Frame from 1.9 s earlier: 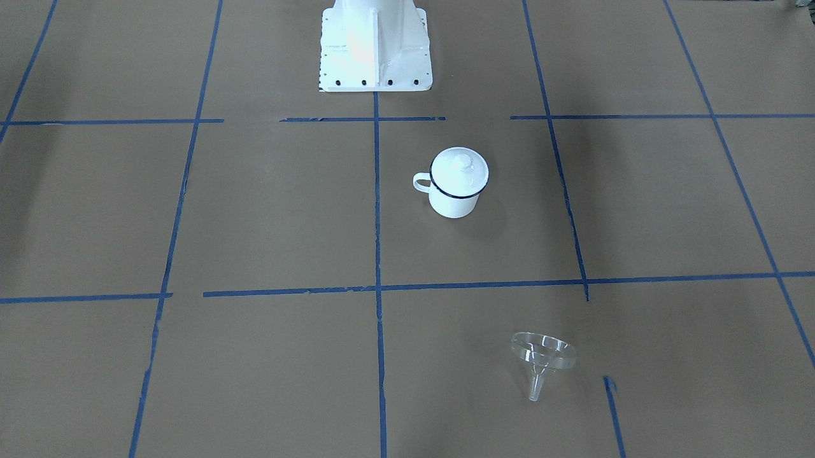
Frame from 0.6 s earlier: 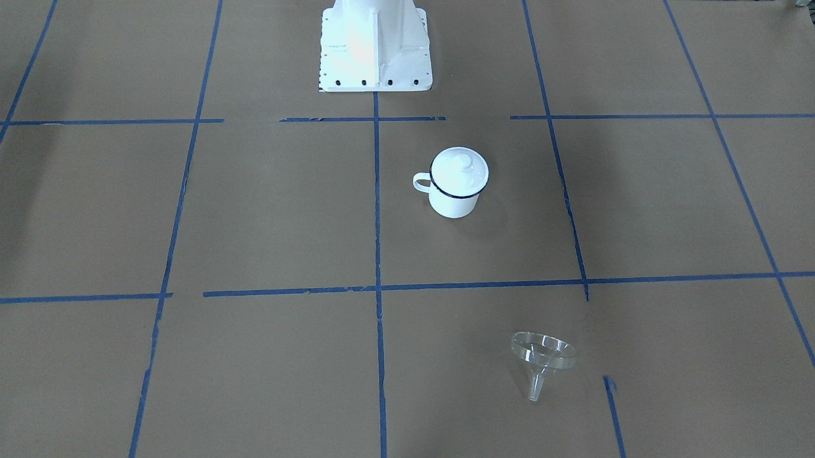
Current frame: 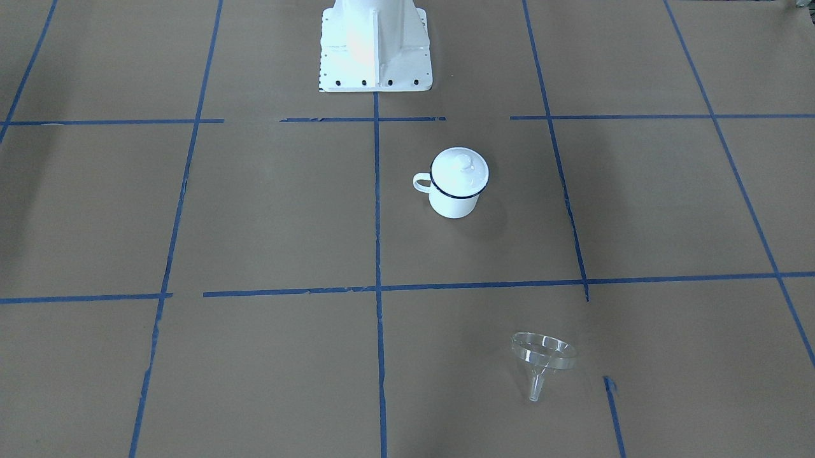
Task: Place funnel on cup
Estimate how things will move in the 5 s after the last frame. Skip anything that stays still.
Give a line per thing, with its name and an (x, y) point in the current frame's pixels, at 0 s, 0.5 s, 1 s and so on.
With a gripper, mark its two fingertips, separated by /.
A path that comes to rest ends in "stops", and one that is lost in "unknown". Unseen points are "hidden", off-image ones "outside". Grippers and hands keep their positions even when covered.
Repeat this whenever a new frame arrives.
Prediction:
robot's left gripper: outside (680, 176)/(630, 165) (521, 153)/(472, 156) (487, 151)/(442, 161) (483, 154)/(439, 165) (480, 163)/(437, 173) (485, 162)/(441, 172) (484, 162)/(441, 171) (484, 162)/(441, 172) (483, 163)/(441, 172) (472, 166)/(449, 171)

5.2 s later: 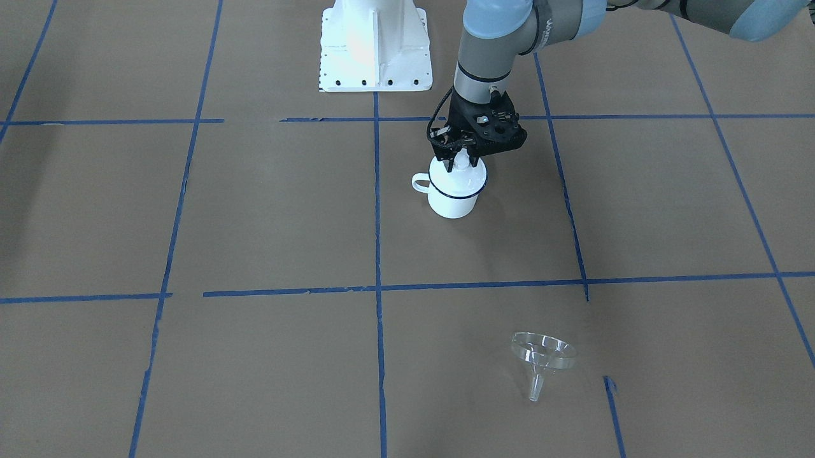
white round lid: (458, 169) (480, 157) (501, 144) (522, 135) (530, 159) (538, 184) (538, 191) stops
robot's left gripper: (472, 166)/(449, 170) (469, 165)/(451, 168) (474, 149)/(456, 151) (538, 126)/(520, 125) (554, 170)/(537, 169) (553, 186)/(537, 185) (550, 188)/(534, 187) (549, 190)/(533, 189) (546, 193)/(530, 192) (558, 186)/(516, 182) (563, 191)/(523, 197)

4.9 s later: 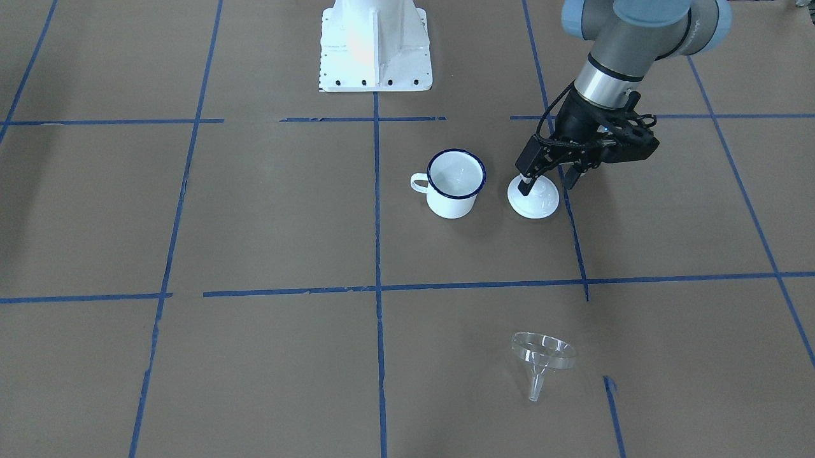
clear plastic funnel: (541, 359) (541, 359) (541, 359) (541, 359) (541, 359) (541, 359) (539, 360) (537, 361) (507, 306) (494, 244) (499, 192)
robot's left gripper: (564, 189)/(523, 193) (542, 239)/(523, 257) (538, 308)/(537, 331) (543, 330)/(549, 355) (549, 344)/(557, 368) (547, 355)/(552, 374) (544, 361)/(547, 371) (546, 368)/(547, 369) (512, 323)/(513, 324) (484, 206)/(484, 206) (485, 122)/(484, 122)

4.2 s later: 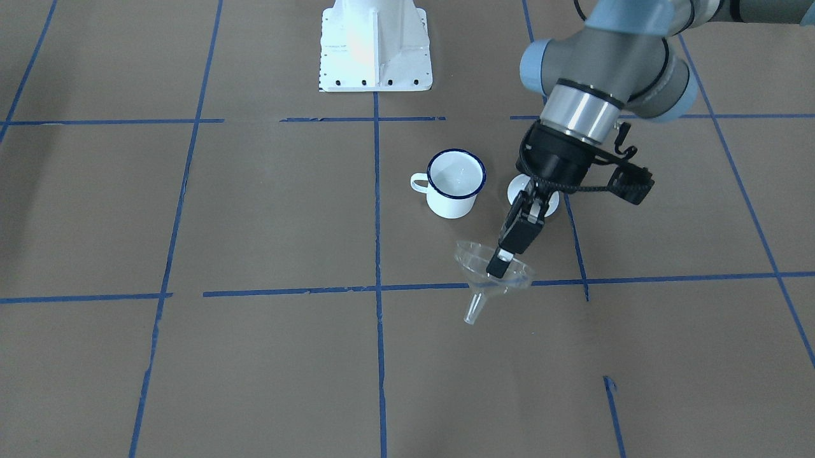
clear plastic funnel: (490, 274) (496, 222) (502, 170) (505, 126) (486, 156) (476, 161) (466, 164) (462, 166) stops
robot's left gripper: (494, 278)/(494, 279) (486, 159)/(485, 160) (482, 112)/(481, 113) (473, 131)/(471, 132) (459, 163)/(457, 164) (442, 161)/(440, 162) (436, 170)/(435, 171) (441, 174)/(439, 175) (438, 174)/(437, 175) (436, 181)/(434, 182) (437, 182)/(435, 183)

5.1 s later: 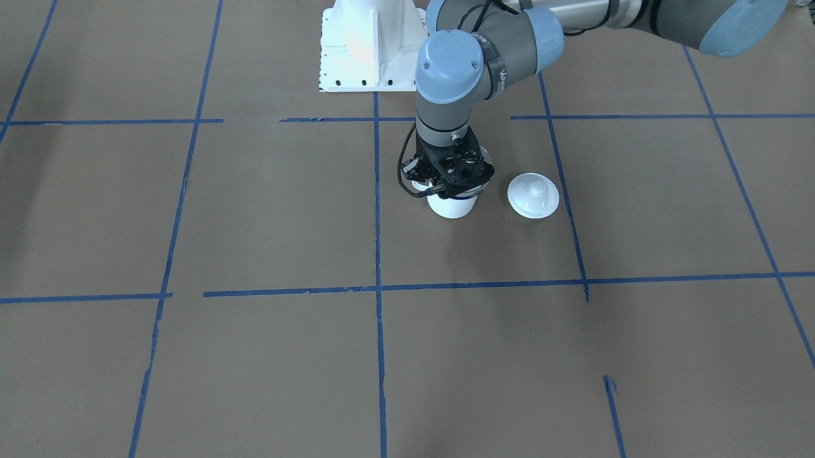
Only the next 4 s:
robot's left gripper: (437, 182)/(434, 183) (458, 164)/(422, 174) (580, 169)/(525, 169) (789, 178)/(726, 169) outside outside outside stops

